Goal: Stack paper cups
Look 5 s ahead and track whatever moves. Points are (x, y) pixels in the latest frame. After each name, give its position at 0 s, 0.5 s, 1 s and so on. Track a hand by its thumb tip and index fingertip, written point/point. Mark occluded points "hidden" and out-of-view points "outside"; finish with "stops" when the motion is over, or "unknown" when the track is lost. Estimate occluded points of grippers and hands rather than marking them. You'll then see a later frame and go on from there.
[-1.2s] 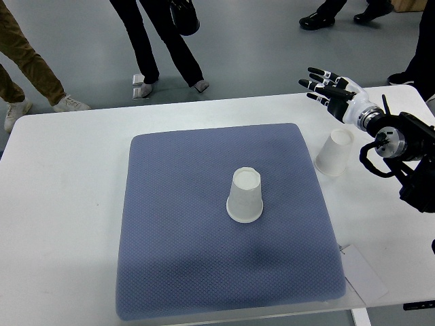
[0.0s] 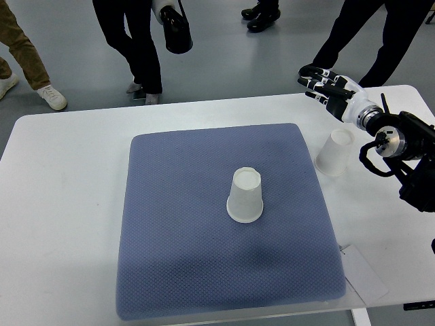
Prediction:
white paper cup: (334, 153) (334, 153) (334, 153) (334, 153) (334, 153) (334, 153) (336, 152) (309, 104) (254, 134) (249, 153) (247, 156)
white and black robot hand: (306, 93)/(298, 80) (324, 84)/(317, 73) (331, 120)/(319, 102) (338, 155)/(320, 131) (343, 153)/(326, 130) (347, 154)/(330, 132) (345, 154)/(329, 134) (321, 106)/(305, 82) (272, 132)/(242, 110) (264, 151)/(233, 133) (261, 155)/(231, 138)

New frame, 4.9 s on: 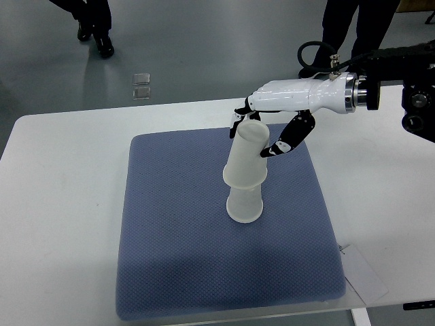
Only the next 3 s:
white paper cup: (247, 156) (247, 160) (246, 165) (245, 172) (245, 192) stops
white and black robot hand: (261, 154)/(231, 137) (262, 160)/(231, 143) (263, 165)/(231, 148) (263, 166)/(230, 147) (258, 145)/(226, 120) (292, 83)/(288, 52) (298, 98)/(304, 80)

